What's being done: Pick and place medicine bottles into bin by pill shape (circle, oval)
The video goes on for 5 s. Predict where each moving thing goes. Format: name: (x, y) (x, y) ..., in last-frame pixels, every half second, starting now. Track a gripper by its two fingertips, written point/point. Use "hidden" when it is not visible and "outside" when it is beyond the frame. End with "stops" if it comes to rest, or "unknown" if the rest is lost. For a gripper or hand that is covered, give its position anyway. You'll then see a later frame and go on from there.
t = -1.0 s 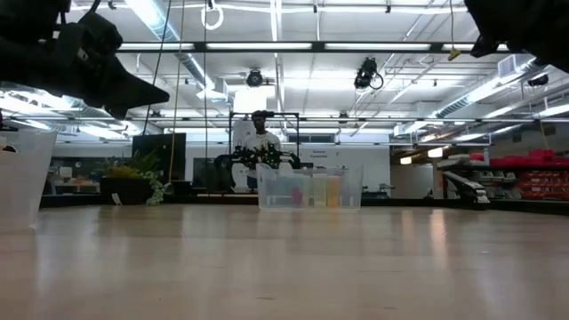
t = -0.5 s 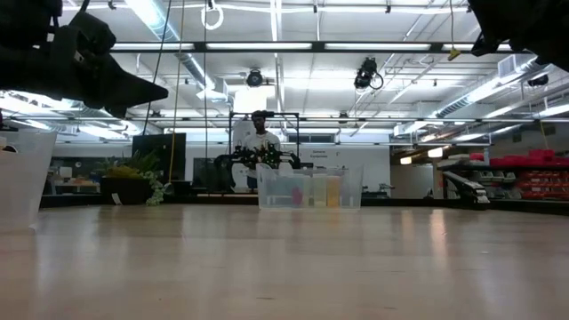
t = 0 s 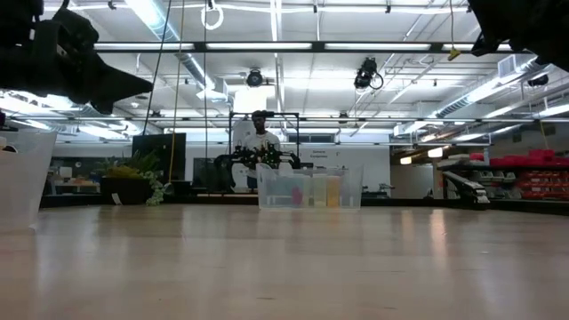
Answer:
robot's left gripper: (152, 86)/(152, 86) (136, 70)/(136, 70) (137, 71)/(136, 71) (137, 72)/(136, 71) (138, 64)/(137, 63) stops
robot's right gripper: outside outside (471, 61)/(458, 66) (471, 62)/(458, 66) (461, 68)/(450, 72) (441, 85)/(435, 87) stops

